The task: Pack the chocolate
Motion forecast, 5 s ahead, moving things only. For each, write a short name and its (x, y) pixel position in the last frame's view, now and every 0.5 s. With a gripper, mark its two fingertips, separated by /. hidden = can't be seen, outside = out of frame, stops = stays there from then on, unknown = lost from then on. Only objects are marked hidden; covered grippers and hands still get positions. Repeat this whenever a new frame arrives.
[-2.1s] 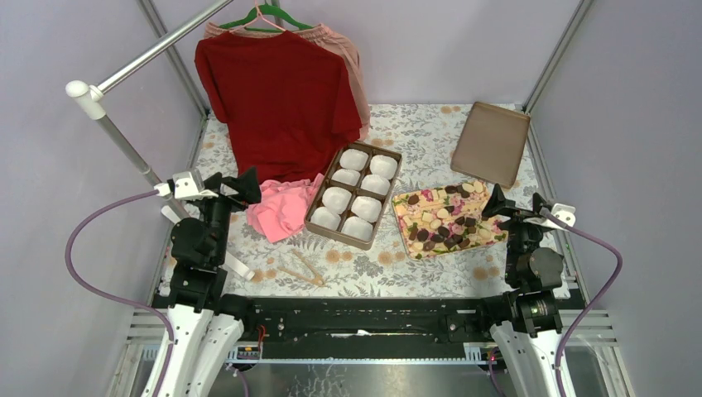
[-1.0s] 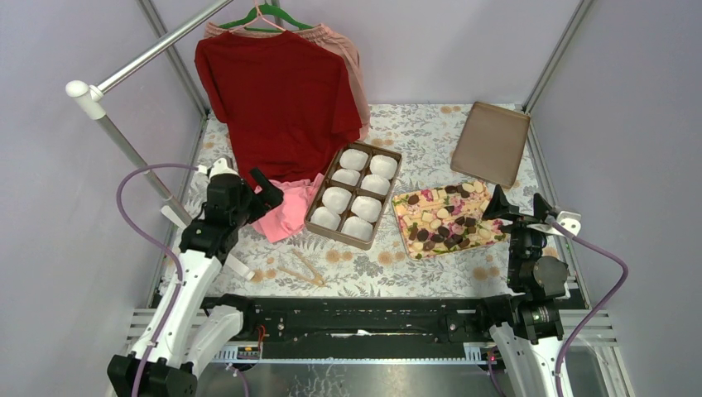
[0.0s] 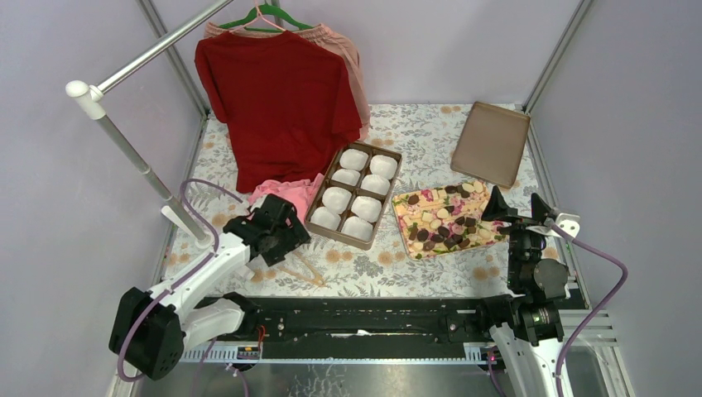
wooden tongs: (304, 270) (304, 270) (303, 270) (300, 265) (296, 256) (299, 243) (303, 238) (311, 239) stops
robot's left gripper: (285, 256)/(308, 241) (293, 261)/(305, 254) (301, 259)/(303, 258) (299, 256)/(299, 256) (297, 242)/(297, 242) (306, 219)/(306, 219) (312, 218)/(312, 218) (322, 221)/(322, 221) (331, 221)/(331, 221) stops
robot's right gripper: (496, 185)/(533, 192) (495, 186)/(532, 192) (493, 186)/(530, 192) (475, 182)/(507, 191) (451, 200)/(480, 210) (481, 199)/(508, 217) (489, 204)/(511, 224) (467, 210)/(487, 230) (469, 216)/(490, 236) (491, 200)/(512, 221) (477, 208)/(498, 227)

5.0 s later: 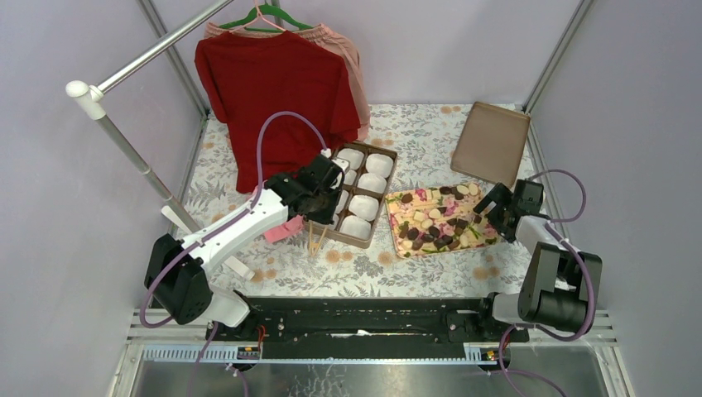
wooden tongs: (316, 237) (323, 240) (340, 241) (357, 241) (367, 239) (368, 238) (374, 223) (386, 221) stops
robot's left gripper: (331, 220)/(331, 220) (337, 224)/(337, 224) (356, 227)/(356, 227) (376, 231)/(376, 231) (386, 228)/(386, 228) (384, 227)/(387, 228) (359, 218)/(386, 228) (354, 220)/(380, 230) (366, 214)/(391, 228) (370, 220)/(392, 233) (374, 224)/(389, 233)
robot's right gripper: (476, 209)/(497, 229) (465, 221)/(486, 240) (434, 202)/(450, 216) (401, 204)/(410, 213) (383, 212)/(388, 217) (385, 213)/(386, 214) (386, 210)/(387, 210) (391, 207)/(391, 208) (395, 212)/(395, 213) stops

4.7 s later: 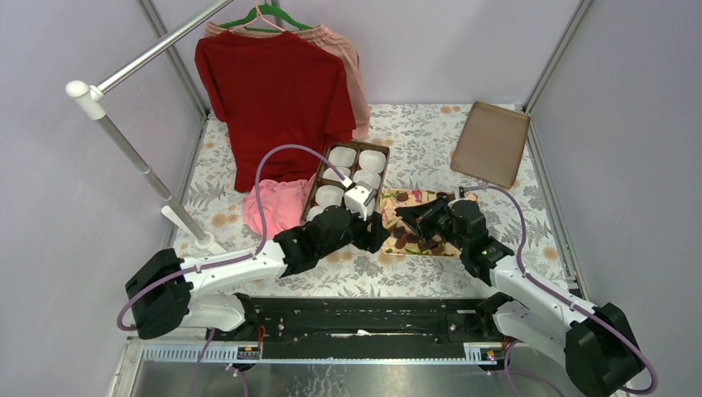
robot's right gripper: (398, 211)/(398, 211) (398, 211)/(398, 212) (398, 212)/(398, 212) (397, 212)/(398, 213) (396, 210)/(400, 219) (389, 215)/(395, 225) (407, 201)/(420, 210) (463, 195)/(488, 205) (488, 199)/(520, 211) (497, 202)/(530, 216) (497, 203)/(531, 216)

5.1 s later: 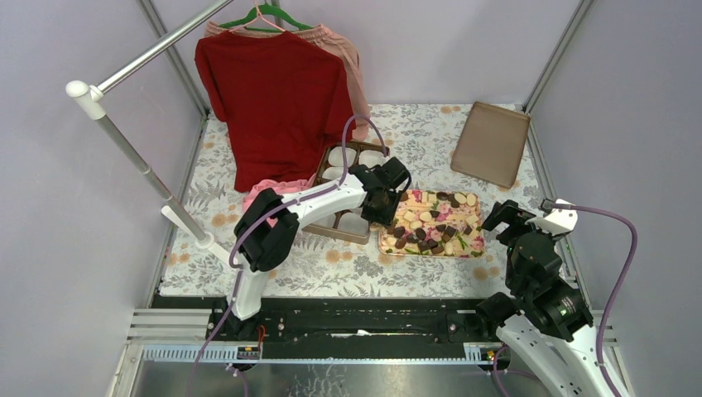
wooden tongs: (378, 219) (378, 219) (373, 209) (348, 186) (337, 173) (335, 171) (337, 172) (338, 172) (339, 170) (342, 176) (356, 206)
robot's left gripper: (374, 221)/(385, 224) (376, 221)/(383, 224) (377, 208)/(384, 210) (342, 183)/(349, 185) (328, 167)/(334, 170) (324, 165)/(329, 169) (324, 165)/(329, 170) (324, 162)/(331, 170) (327, 158)/(335, 165) (340, 167)/(350, 174) (359, 207)/(369, 213)

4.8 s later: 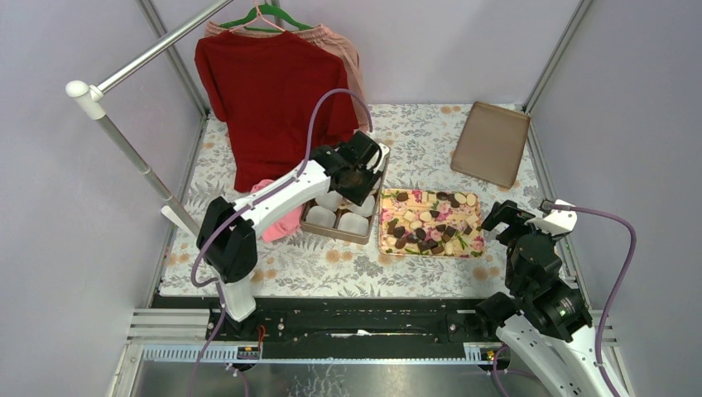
wooden tongs: (350, 198) (368, 222) (374, 229) (375, 230) (375, 230) (375, 229) (352, 202) (332, 180) stops
robot's left gripper: (351, 194)/(361, 201) (373, 226)/(383, 232) (375, 231)/(385, 236) (371, 232)/(379, 236) (372, 232)/(380, 237) (374, 231)/(380, 235) (355, 201)/(362, 203) (326, 177)/(333, 179) (326, 180)/(332, 181) stops

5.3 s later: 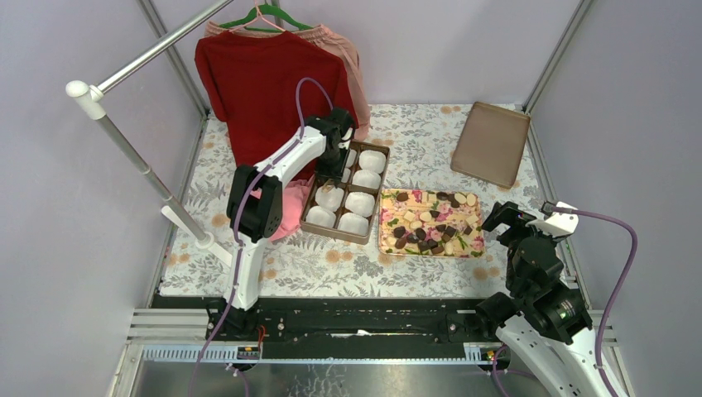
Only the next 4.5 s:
wooden tongs: (329, 180) (331, 174) (348, 204) (371, 231) (379, 234) (380, 234) (382, 235) (382, 235) (377, 225) (365, 195)
robot's left gripper: (325, 182)/(333, 184) (329, 177)/(338, 179) (348, 203)/(358, 208) (373, 229)/(382, 236) (380, 234)/(389, 241) (379, 235)/(389, 242) (378, 233)/(387, 240) (379, 235)/(387, 241) (379, 227)/(386, 232) (365, 188)/(373, 191)

